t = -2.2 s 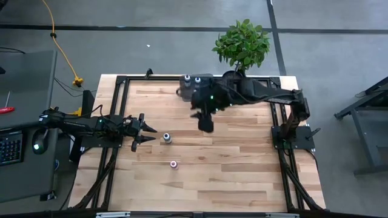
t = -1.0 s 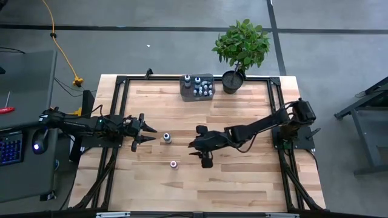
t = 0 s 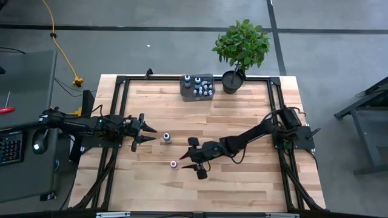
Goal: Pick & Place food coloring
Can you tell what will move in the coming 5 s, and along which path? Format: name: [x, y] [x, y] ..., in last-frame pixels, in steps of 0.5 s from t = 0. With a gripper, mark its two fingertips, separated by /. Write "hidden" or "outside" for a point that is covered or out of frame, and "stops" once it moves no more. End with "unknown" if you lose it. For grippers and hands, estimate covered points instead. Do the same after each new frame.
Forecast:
pink food coloring bottle: [174, 165] [174, 165] [174, 165] [174, 165] [174, 165] [174, 165] [174, 166] [173, 162] [176, 135] [183, 99] hidden
robot's right gripper: [182, 168]/[180, 160] [178, 169]/[176, 159] [176, 168]/[174, 159] [175, 168]/[173, 158] [173, 169]/[172, 160] [174, 170]/[172, 162] [173, 168]/[172, 164] [172, 165]/[171, 160] [175, 140]/[175, 135] [182, 94]/[185, 90] [180, 84]/[184, 81]

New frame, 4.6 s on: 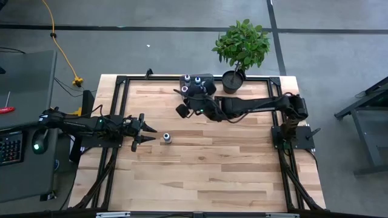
robot's right gripper: [183, 91]/[186, 88] [180, 80]/[184, 78] [183, 74]/[187, 74] [185, 73]/[188, 72] [186, 73]/[190, 73] [185, 77]/[188, 77] [185, 81]/[189, 81] [183, 85]/[187, 83] [180, 87]/[185, 85] stops

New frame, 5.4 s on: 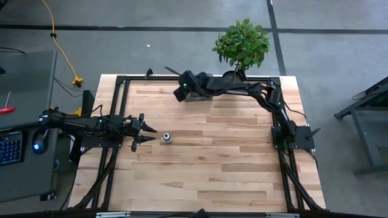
robot's right gripper: [182, 87]/[188, 82] [176, 83]/[182, 76] [178, 107]/[180, 97] [175, 123]/[174, 113] [174, 142]/[175, 132] [170, 143]/[171, 134] [171, 140]/[173, 132] [169, 140]/[171, 131] [168, 140]/[170, 132] [164, 139]/[165, 130] [165, 140]/[166, 132]

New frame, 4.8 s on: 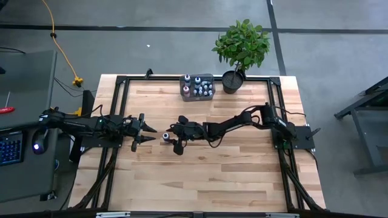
blue food coloring bottle: [167, 138] [166, 138] [166, 138] [166, 137] [167, 137] [168, 127] [171, 113] [173, 98] [182, 85] [187, 80] [189, 81]
robot's right gripper: [164, 139]/[166, 131] [165, 140]/[166, 133] [165, 138]/[166, 134] [165, 138]/[166, 134] [165, 136]/[166, 133] [168, 132]/[169, 128] [164, 120]/[165, 116] [169, 99]/[172, 96] [180, 84]/[184, 82] [190, 75]/[194, 74] [194, 75]/[197, 75]

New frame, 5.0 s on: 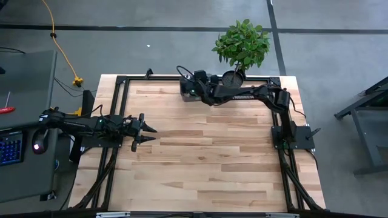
robot's right gripper: [194, 75]/[197, 75] [192, 78]/[196, 78] [190, 82]/[193, 81] [189, 83]/[194, 81] [188, 82]/[194, 80] [188, 77]/[194, 74] [179, 98]/[179, 97] [199, 114]/[199, 114] [226, 120]/[226, 120] [239, 130]/[239, 130] [241, 128]/[241, 128]

